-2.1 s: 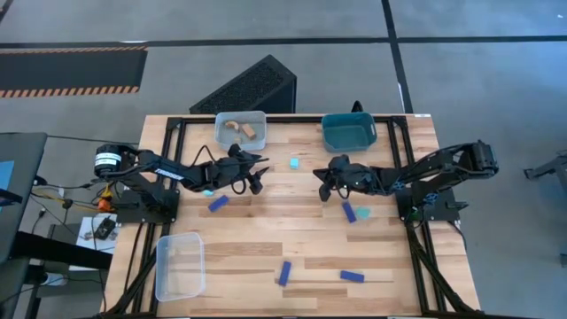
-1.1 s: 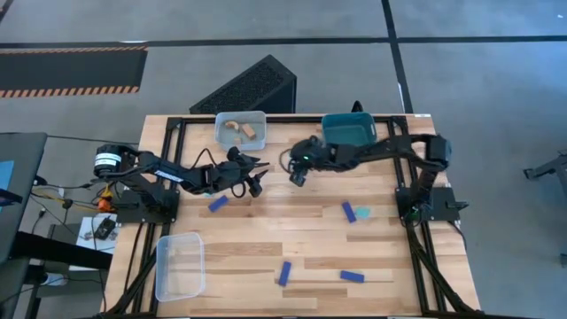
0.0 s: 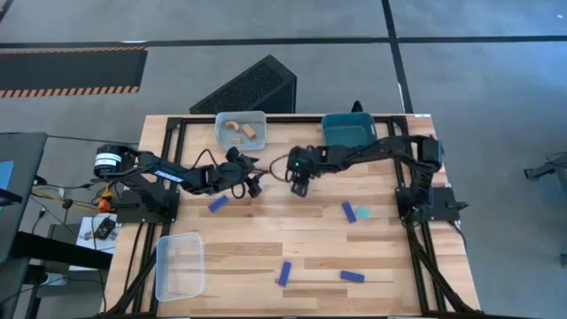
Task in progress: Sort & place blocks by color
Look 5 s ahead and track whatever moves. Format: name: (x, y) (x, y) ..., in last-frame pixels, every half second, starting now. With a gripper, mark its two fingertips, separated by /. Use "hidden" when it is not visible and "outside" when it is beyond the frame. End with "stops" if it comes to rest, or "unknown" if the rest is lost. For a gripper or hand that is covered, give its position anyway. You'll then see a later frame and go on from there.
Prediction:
dark blue rectangular block: (349, 212) (349, 212) (349, 212) (349, 212) (349, 212) (349, 211) (348, 208) (348, 201) (348, 196) (349, 193) (346, 189)
robot's left gripper: (260, 160)/(266, 170) (265, 165)/(270, 176) (270, 171)/(273, 183) (272, 171)/(275, 182) (273, 173)/(277, 185) (273, 172)/(277, 184) (273, 170)/(276, 182) (274, 168)/(278, 180) (275, 163)/(279, 176) (275, 164)/(279, 176) (285, 161)/(288, 174)
robot's right gripper: (293, 181)/(297, 171) (326, 209)/(332, 200) (349, 215)/(358, 207) (355, 228)/(364, 220) (352, 225)/(362, 218) (353, 223)/(362, 217) (350, 216)/(360, 210) (346, 209)/(355, 204) (345, 207)/(354, 201) (347, 201)/(357, 197) (346, 196)/(351, 193)

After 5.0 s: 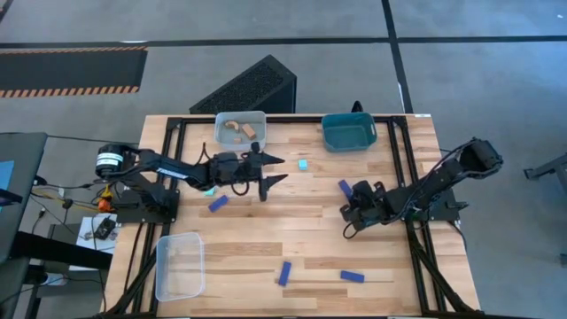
dark blue rectangular block: (346, 189) (337, 190) (335, 191) (332, 186) (328, 172) (325, 141) (331, 135) (337, 129) (340, 136) stops
robot's left gripper: (285, 161)/(288, 174) (324, 173)/(326, 184) (324, 180)/(326, 188) (324, 182)/(325, 189) (325, 179)/(326, 180) (323, 135)/(324, 137) (333, 132)/(333, 133) (335, 128)/(336, 130) (331, 124)/(334, 131) (293, 129)/(295, 133) (244, 161)/(246, 167)
robot's right gripper: (346, 196)/(351, 193) (337, 198)/(340, 193) (338, 197)/(341, 191) (331, 187)/(334, 181) (331, 187)/(334, 182) (331, 181)/(339, 171) (334, 179)/(343, 169) (339, 177)/(348, 168) (337, 179)/(346, 171) (307, 199)/(313, 189) (263, 213)/(264, 200)

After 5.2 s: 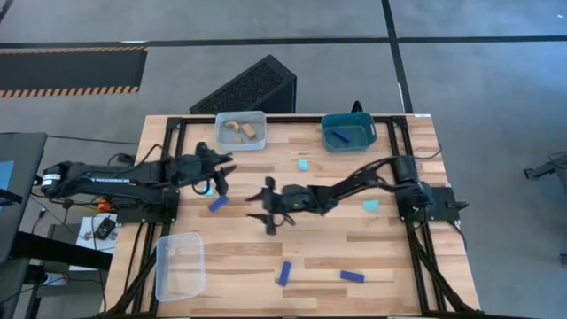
dark blue rectangular block: (218, 203) (223, 204) (227, 206) (232, 207) (236, 210) (240, 213) (250, 211) (269, 199) (289, 188) (302, 179) (307, 176)
robot's left gripper: (233, 159)/(237, 165) (218, 155)/(224, 158) (218, 155)/(224, 158) (218, 155)/(223, 159) (219, 156)/(224, 161) (220, 158)/(225, 163) (222, 160)/(227, 165) (225, 167)/(229, 173) (234, 166)/(238, 172) (275, 168)/(277, 176) (300, 171)/(301, 177)
robot's right gripper: (246, 214)/(247, 200) (224, 211)/(225, 200) (223, 201)/(223, 201) (242, 210)/(242, 210) (246, 215)/(246, 206) (250, 220)/(248, 206) (251, 217)/(251, 210) (260, 220)/(259, 215) (287, 200)/(289, 195) (307, 182)/(309, 178) (310, 181)/(312, 177)

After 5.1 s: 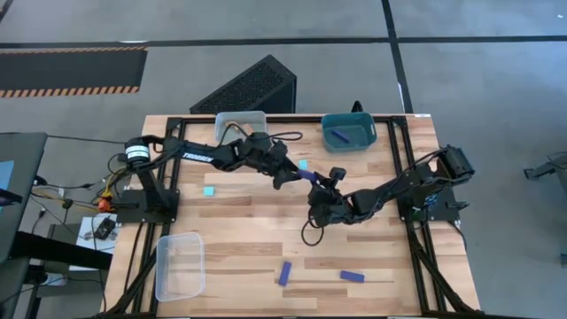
dark blue rectangular block: (307, 175) (309, 175) (310, 151) (326, 131) (342, 132) (358, 135) stops
robot's left gripper: (300, 171)/(301, 178) (302, 172)/(302, 173) (304, 149)/(304, 150) (323, 125)/(324, 126) (323, 120)/(326, 125) (315, 131)/(317, 137) (279, 168)/(279, 174) (279, 186)/(278, 193) (277, 171)/(279, 183) (278, 171)/(279, 182) (276, 163)/(278, 174)
robot's right gripper: (311, 180)/(313, 176) (312, 179)/(314, 175) (313, 174)/(323, 163) (335, 166)/(350, 155) (341, 165)/(356, 155) (349, 172)/(363, 162) (342, 238)/(348, 223) (351, 277)/(356, 263) (352, 288)/(358, 272) (351, 277)/(354, 271) (348, 269)/(350, 261)

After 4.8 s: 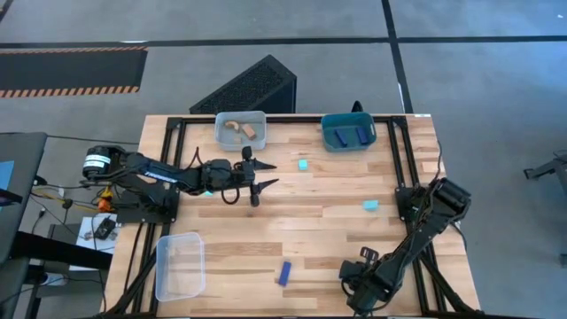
dark blue rectangular block: hidden hidden (342, 204) (340, 188) (332, 181) (323, 174) (320, 171) (320, 161) (322, 143) (328, 134) (334, 137)
robot's left gripper: (277, 168)/(279, 178) (275, 159)/(278, 170) (270, 149)/(273, 158) (273, 148)/(276, 156) (282, 153)/(286, 162) (310, 160)/(312, 172) (315, 162)/(318, 172) (316, 165)/(317, 166) (314, 129)/(315, 130) (323, 126)/(324, 128) (325, 131)/(326, 134)
robot's right gripper: (349, 273)/(351, 266) (346, 239)/(348, 234) (336, 202)/(339, 197) (335, 188)/(338, 184) (321, 173)/(324, 168) (319, 172)/(321, 168) (319, 172)/(321, 167) (319, 172)/(322, 166) (332, 167)/(344, 158) (336, 169)/(348, 160) (337, 170)/(349, 161)

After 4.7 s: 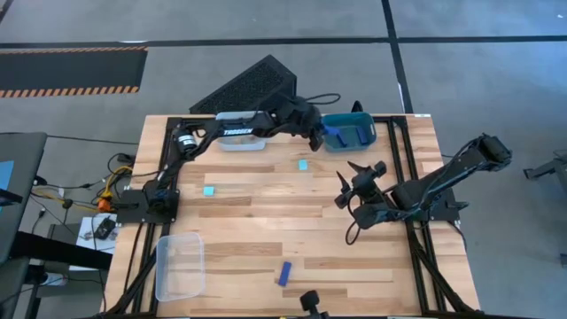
dark blue rectangular block: (330, 130) (336, 141) (341, 144) stops
robot's left gripper: (325, 129)/(326, 131) (324, 129)/(327, 134) (316, 121)/(319, 130) (281, 150)/(284, 158) (267, 165)/(270, 173) (265, 173)/(267, 182) (265, 175)/(266, 184) (268, 193)/(269, 202) (269, 193)/(270, 202) (264, 194)/(265, 203) (264, 193)/(265, 202)
robot's right gripper: (336, 170)/(348, 161) (338, 170)/(350, 161) (346, 171)/(357, 163) (327, 178)/(335, 169) (306, 166)/(314, 159) (299, 174)/(303, 163) (290, 225)/(289, 212) (286, 279)/(279, 266) (291, 273)/(283, 261) (292, 265)/(290, 260) (295, 264)/(293, 260)

